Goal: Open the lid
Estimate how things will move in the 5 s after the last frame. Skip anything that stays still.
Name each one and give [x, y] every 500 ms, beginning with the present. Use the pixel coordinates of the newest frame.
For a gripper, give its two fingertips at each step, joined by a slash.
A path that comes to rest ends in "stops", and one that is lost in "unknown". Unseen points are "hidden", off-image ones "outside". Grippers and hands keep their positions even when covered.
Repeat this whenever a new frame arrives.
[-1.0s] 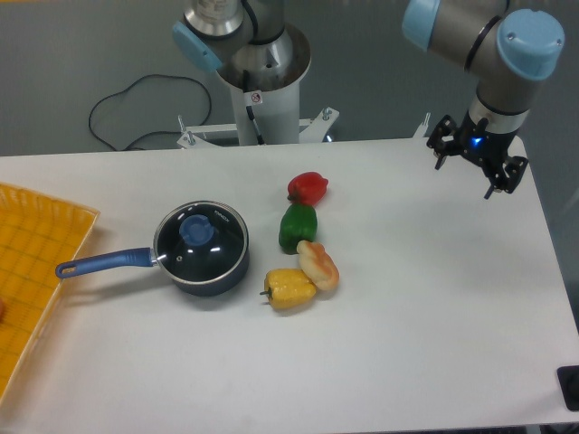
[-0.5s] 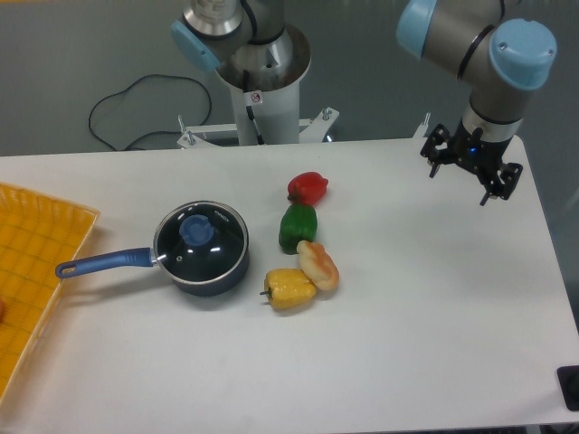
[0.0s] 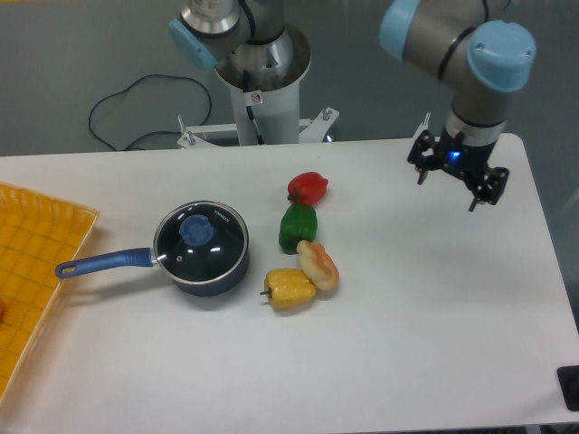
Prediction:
gripper: [474, 210]/[427, 184] [422, 214]/[377, 188] [363, 240]/[324, 209] [315, 249]/[281, 215] [261, 243]/[232, 209] [235, 245]/[208, 209] [218, 239]/[193, 204] [219, 243]/[193, 208] [218, 248]/[192, 214] stops

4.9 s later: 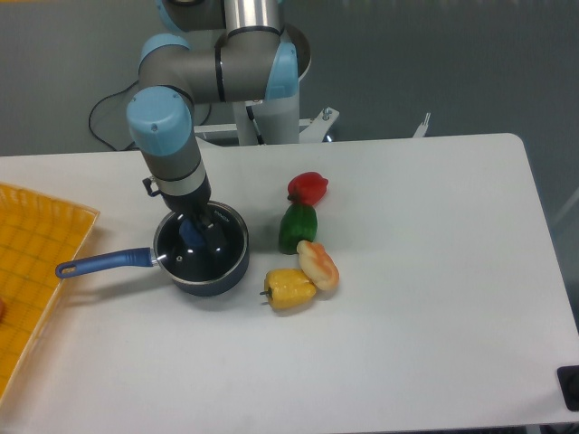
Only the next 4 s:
glass pot lid with blue knob: [201, 241] [201, 241] [201, 241] [201, 241] [201, 241] [202, 242] [203, 243] [212, 236] [252, 230]
gripper: [214, 247]/[189, 213] [215, 247]/[190, 213] [215, 249]/[190, 215] [213, 249]/[188, 215] [212, 248]/[191, 218] [209, 244]/[195, 224] [209, 244]/[197, 227] [217, 236]/[204, 220] [262, 226]/[246, 210]

